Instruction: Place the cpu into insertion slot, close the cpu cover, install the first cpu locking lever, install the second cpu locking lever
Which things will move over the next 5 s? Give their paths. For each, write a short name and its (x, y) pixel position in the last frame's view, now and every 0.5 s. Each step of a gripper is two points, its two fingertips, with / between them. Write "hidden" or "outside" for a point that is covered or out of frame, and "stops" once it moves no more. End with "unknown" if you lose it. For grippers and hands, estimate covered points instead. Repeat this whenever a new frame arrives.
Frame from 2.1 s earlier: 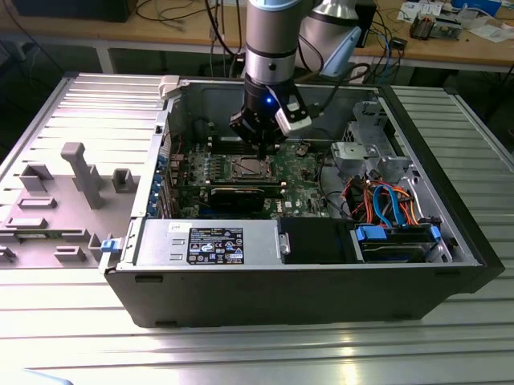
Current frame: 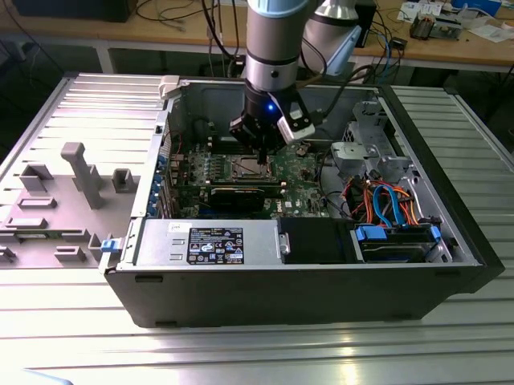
gripper: (262, 161)/(261, 161) (262, 161)/(261, 161) (262, 161)/(261, 161) (262, 161)/(261, 161) (262, 163)/(261, 163) (256, 166)/(255, 166) stops

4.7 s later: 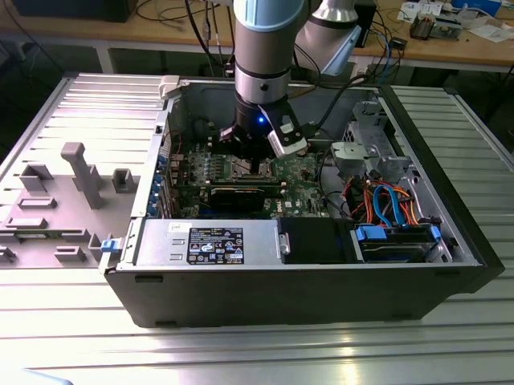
gripper: (255, 169)/(254, 169) (255, 169)/(254, 169) (252, 169)/(251, 169) (251, 170)/(250, 170) (251, 170)/(250, 170) (251, 170)/(250, 170) (250, 170)/(250, 170) (247, 171)/(247, 171) (244, 174)/(243, 174) stops

